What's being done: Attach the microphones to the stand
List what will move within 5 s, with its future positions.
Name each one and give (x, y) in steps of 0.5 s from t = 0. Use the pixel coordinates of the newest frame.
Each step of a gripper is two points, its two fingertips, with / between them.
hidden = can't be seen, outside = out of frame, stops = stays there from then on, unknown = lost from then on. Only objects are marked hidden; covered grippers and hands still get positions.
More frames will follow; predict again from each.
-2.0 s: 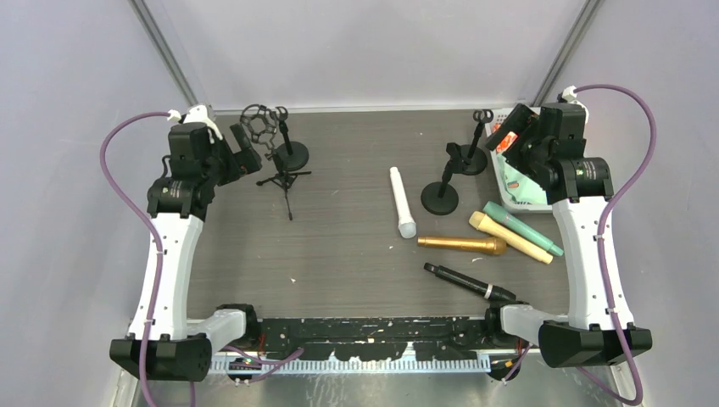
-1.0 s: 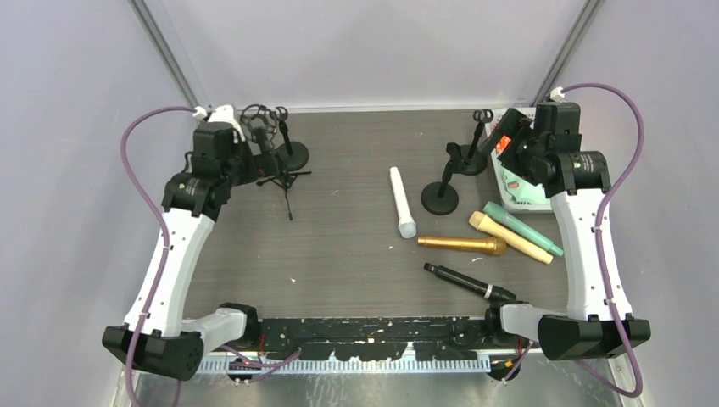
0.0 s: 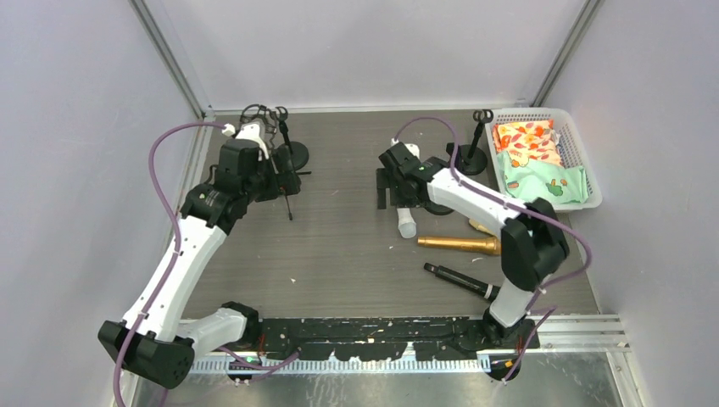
white microphone: (402, 202) (402, 202) (402, 202) (380, 178) (366, 187) (355, 185) (349, 172) (345, 170) (332, 160) (317, 160) (311, 160)
robot's left gripper: (264, 186)/(299, 180) (264, 186)/(299, 180) (267, 188)/(301, 182) (258, 161)/(295, 159) (264, 142)/(300, 147) (309, 160)/(336, 173) (325, 177)/(349, 190) (337, 184)/(345, 190) (325, 173)/(335, 178) (305, 174)/(316, 177) (305, 177)/(316, 179)
robot's right gripper: (386, 205)/(416, 204) (392, 212)/(413, 211) (399, 212)/(410, 211) (378, 189)/(389, 184) (376, 203)/(377, 189) (367, 181)/(363, 168) (355, 165)/(351, 153) (352, 165)/(347, 151) (350, 177)/(369, 137) (358, 161)/(389, 151) (356, 160)/(380, 171)

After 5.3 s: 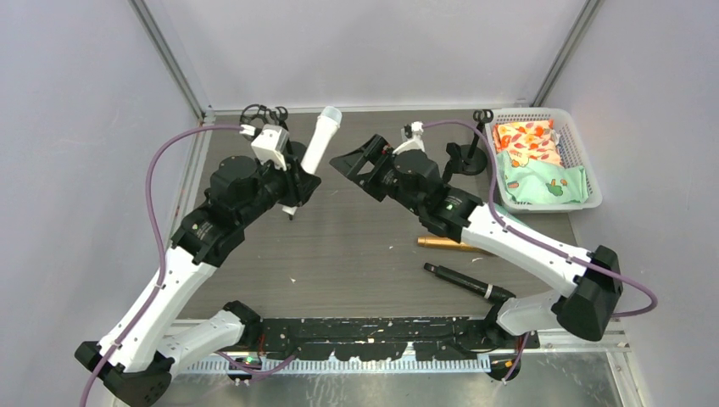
white microphone: (312, 160) (319, 163) (321, 164) (342, 153) (374, 148) (394, 154) (398, 158) (399, 161) (400, 162) (396, 156) (388, 153)
black tripod stand with shock mount: (274, 155) (274, 155) (274, 155) (274, 155) (274, 155) (274, 155) (274, 155) (290, 163) (310, 174) (316, 185) (317, 189)
robot's left gripper: (307, 175)/(318, 177) (314, 179)/(324, 182) (317, 180)/(328, 183) (298, 173)/(331, 179) (258, 169)/(289, 162) (254, 160)/(279, 152) (263, 152)/(281, 146) (277, 147)/(283, 145) (323, 167)/(327, 167) (327, 181)/(331, 182) (330, 185)/(334, 185)
robot's right gripper: (333, 162)/(353, 177) (326, 136)/(338, 150) (323, 141)/(330, 149) (345, 133)/(354, 139) (382, 127)/(393, 131) (399, 140)/(411, 142) (398, 145)/(409, 145) (397, 150)/(409, 150) (399, 151)/(411, 148) (393, 150)/(405, 144) (378, 152)/(390, 142)

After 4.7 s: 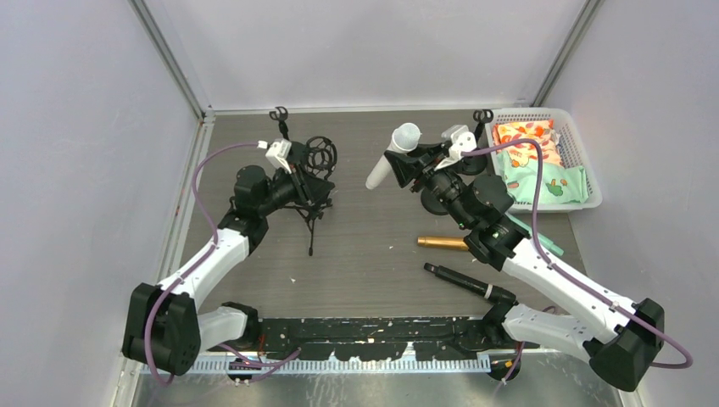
white microphone: (393, 155) (383, 151) (383, 144) (382, 145) (365, 138) (353, 141) (345, 145) (344, 150) (344, 160) (330, 165) (316, 160)
black tripod stand with shock mount: (317, 188) (318, 190) (320, 193) (322, 196) (325, 199) (330, 200) (331, 201) (331, 202) (329, 204) (323, 203) (318, 195)
robot's left gripper: (329, 183)/(333, 183) (331, 185)/(334, 186) (333, 188)/(336, 189) (335, 192)/(339, 192) (339, 192)/(342, 193) (341, 188)/(343, 188) (343, 190)/(345, 190) (344, 190)/(345, 190) (344, 191)/(345, 191) (342, 191)/(343, 190) (327, 184)/(330, 183)
robot's right gripper: (387, 151)/(400, 143) (376, 150)/(388, 139) (376, 146)/(388, 133) (374, 148)/(386, 135) (355, 142)/(366, 127) (345, 145)/(354, 128) (337, 147)/(346, 131) (336, 156)/(344, 141) (338, 166)/(346, 152) (337, 180)/(352, 157) (355, 189)/(372, 162)

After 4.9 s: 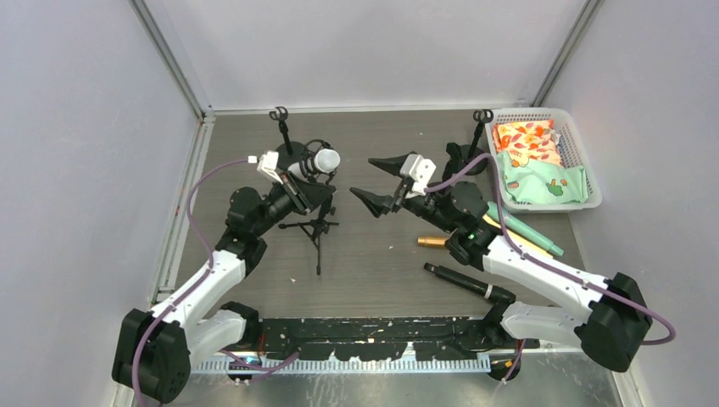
white microphone: (316, 165) (321, 124) (365, 68) (365, 73) stops
black tripod stand with shock mount: (317, 200) (322, 159) (367, 100) (370, 104) stops
robot's left gripper: (330, 186)/(332, 186) (337, 145)/(340, 145) (379, 87)/(381, 88) (394, 86)/(396, 86) (383, 100)/(390, 100) (366, 119)/(383, 117) (344, 138)/(365, 136) (307, 164)/(335, 157) (307, 182)/(337, 179) (308, 185)/(337, 183) (309, 187)/(338, 186)
robot's right gripper: (351, 187)/(368, 159) (379, 197)/(399, 170) (394, 205)/(415, 179) (401, 212)/(421, 187) (403, 211)/(424, 187) (410, 197)/(435, 177) (420, 177)/(450, 166) (423, 161)/(454, 156) (443, 204)/(470, 218) (460, 208)/(479, 231) (456, 222)/(474, 246)

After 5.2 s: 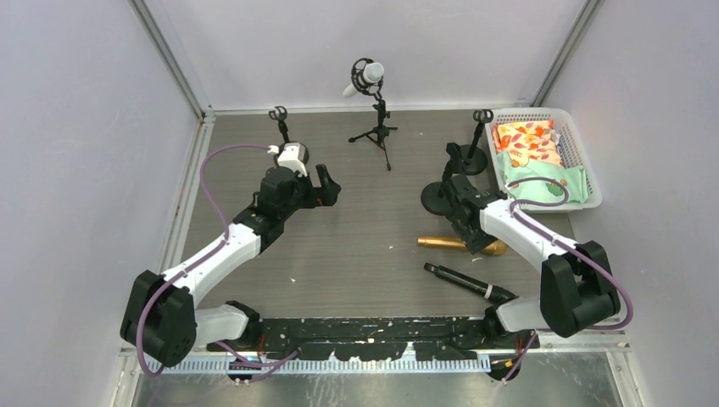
gold microphone: (463, 244) (464, 243) (474, 236) (484, 229) (487, 189) (450, 171) (412, 153) (381, 138) (389, 143) (397, 147) (423, 147)
robot's left gripper: (310, 187)/(339, 186) (313, 190)/(341, 190) (314, 190)/(342, 191) (316, 184)/(343, 185) (330, 167)/(355, 170) (358, 170)/(385, 184) (365, 171)/(384, 180) (373, 173)/(381, 178) (375, 177)/(384, 183) (356, 173)/(381, 184) (280, 142)/(310, 139)
robot's right gripper: (456, 223)/(473, 247) (459, 234)/(471, 253) (466, 241)/(472, 252) (488, 223)/(491, 236) (482, 171)/(489, 181) (390, 144)/(400, 145) (369, 142)/(378, 142) (369, 139)/(386, 143) (363, 139)/(378, 145) (372, 144)/(381, 147) (409, 139)/(419, 142)

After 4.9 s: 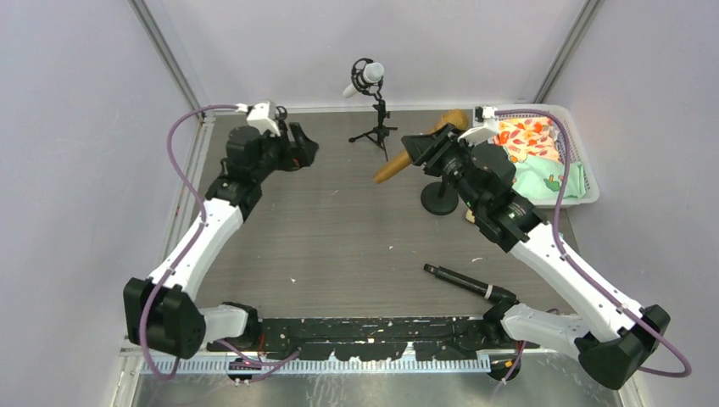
gold microphone: (422, 146) (428, 153) (435, 160) (438, 164) (439, 167) (437, 169) (432, 169) (425, 166) stops
black round-base microphone stand: (289, 144) (289, 144) (289, 144) (289, 144) (309, 154) (341, 174) (341, 185) (340, 192) (340, 192) (344, 194) (354, 197)
robot's left gripper: (288, 147)/(318, 145) (259, 109)/(285, 102) (269, 108)/(290, 104) (279, 110)/(292, 107) (286, 114)/(295, 111) (343, 141)/(353, 140) (341, 158)/(352, 158) (328, 166)/(352, 169) (336, 173)/(356, 179) (342, 174)/(352, 178) (353, 178)/(360, 181)
robot's right gripper: (405, 138)/(416, 141) (416, 150)/(427, 153) (418, 154)/(429, 157) (420, 157)/(431, 160) (422, 159)/(433, 162) (423, 163)/(434, 166) (418, 166)/(429, 168) (408, 159)/(419, 161) (402, 158)/(412, 159) stops

